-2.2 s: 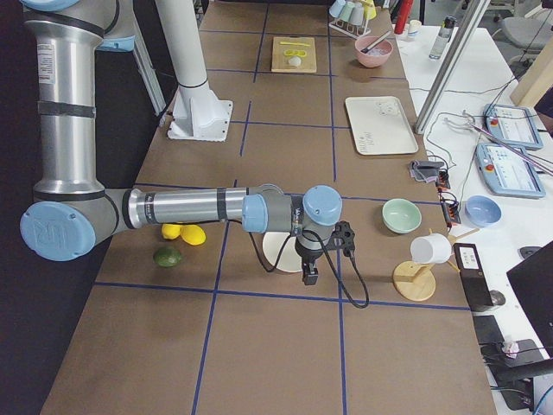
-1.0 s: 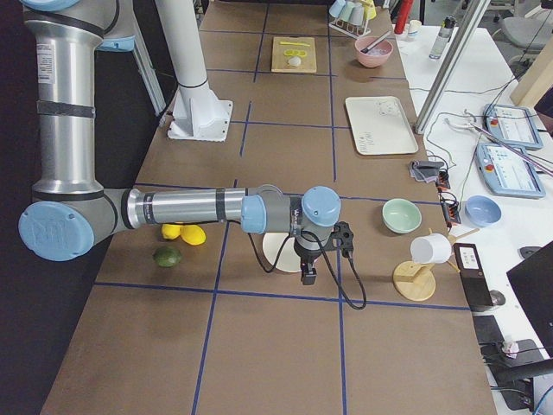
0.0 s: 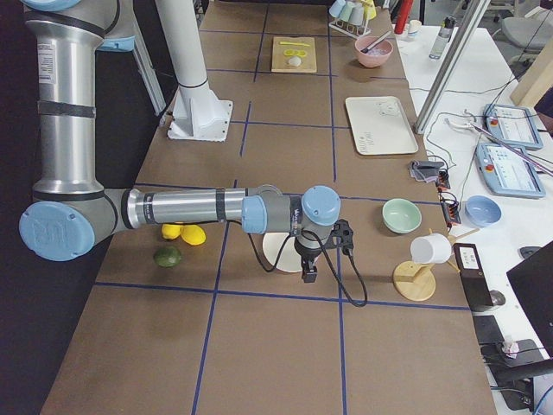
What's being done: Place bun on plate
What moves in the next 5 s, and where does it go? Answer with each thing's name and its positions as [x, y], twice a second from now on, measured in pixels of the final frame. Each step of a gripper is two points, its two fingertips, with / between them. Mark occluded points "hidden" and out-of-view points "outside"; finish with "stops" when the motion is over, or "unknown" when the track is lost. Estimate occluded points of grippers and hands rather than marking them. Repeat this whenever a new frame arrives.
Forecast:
round cream plate: [291, 246] [291, 246] [291, 246] [291, 246] [291, 246] [292, 245] [293, 243] [299, 219] [308, 182] [316, 149] [314, 137]
robot's left gripper: outside/[300, 1] [304, 9]/[300, 15] [304, 15]/[298, 22] stops
robot's right gripper: [301, 247]/[305, 276] [300, 244]/[306, 272] [299, 242]/[305, 270] [300, 248]/[302, 274] [300, 261]/[300, 286] [298, 260]/[298, 284] [298, 265]/[298, 273] [297, 257]/[297, 259] [311, 219]/[310, 220] [315, 171]/[314, 172] [309, 148]/[309, 149]

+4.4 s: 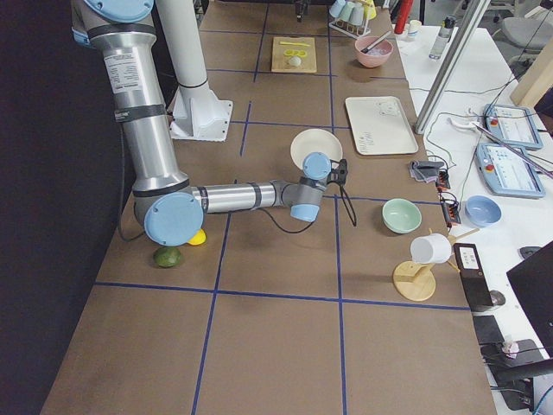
round cream plate: [316, 150] [315, 138] [313, 126] [311, 121] [308, 122] stops
robot's left gripper: [303, 14]/[298, 21] [303, 14]/[298, 21] [303, 14]/[298, 21] [303, 15]/[298, 21] [303, 15]/[298, 21] [303, 15]/[298, 21] [303, 20]/[298, 27] [299, 35]/[293, 43] [297, 47]/[290, 56] [298, 52]/[292, 61] [298, 54]/[292, 63]
robot's right gripper: [315, 177]/[315, 178] [310, 150]/[309, 151] [308, 142]/[308, 143] [308, 137]/[307, 138] [304, 138]/[303, 139] [303, 133]/[301, 142] [310, 120]/[307, 140] [313, 143]/[311, 165] [306, 163]/[308, 185] [304, 167]/[306, 189] [304, 167]/[306, 189]

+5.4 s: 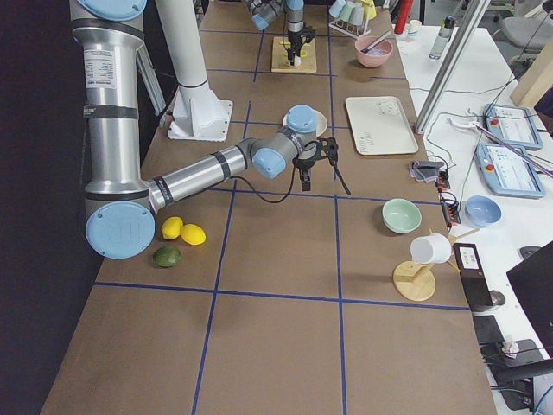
robot's left gripper: [297, 56]/[291, 64] [296, 59]/[292, 64] [295, 61]/[293, 64] [299, 67]/[298, 70] [293, 87]/[293, 90] [297, 110]/[298, 114] [301, 119]/[301, 123] stops

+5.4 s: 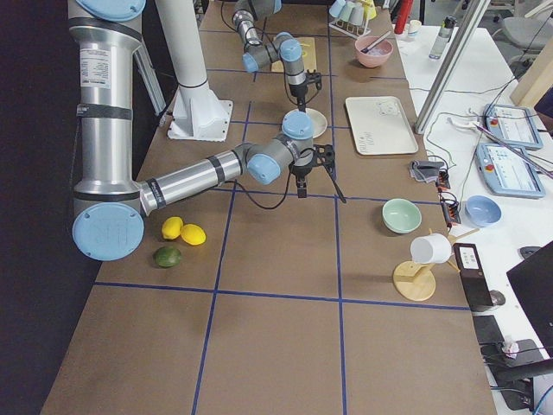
robot's left gripper: [304, 101]/[304, 113] [310, 53]/[306, 63] [311, 11]/[306, 19] outside/[305, 0] outside/[303, 0] outside stops
robot's right gripper: [301, 174]/[302, 196] [301, 194]/[305, 217] [294, 230]/[301, 255] [291, 248]/[299, 274] [290, 250]/[298, 277] [289, 254]/[296, 281] [289, 257]/[296, 284] [292, 252]/[299, 279] stops

